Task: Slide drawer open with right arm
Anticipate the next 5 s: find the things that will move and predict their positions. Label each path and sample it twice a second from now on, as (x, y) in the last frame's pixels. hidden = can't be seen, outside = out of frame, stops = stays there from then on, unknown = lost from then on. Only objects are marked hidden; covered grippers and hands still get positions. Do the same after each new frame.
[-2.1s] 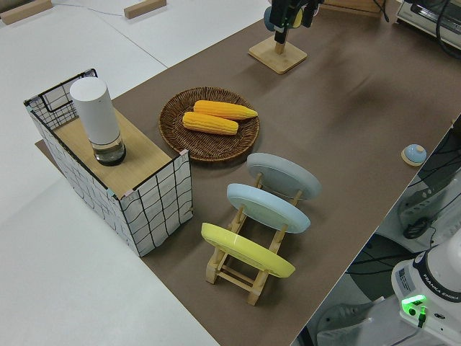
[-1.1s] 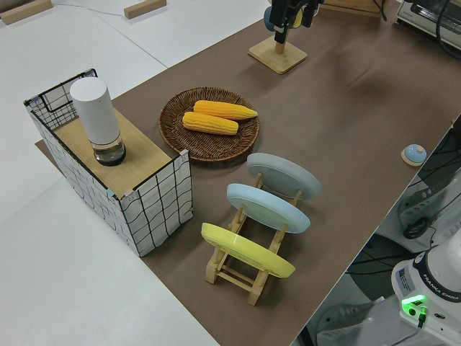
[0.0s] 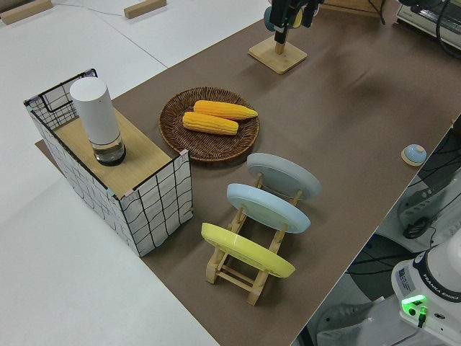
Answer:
wooden drawer: hidden hidden hidden hidden hidden hidden (360, 1) (362, 2) (365, 2) (368, 2) (369, 3)

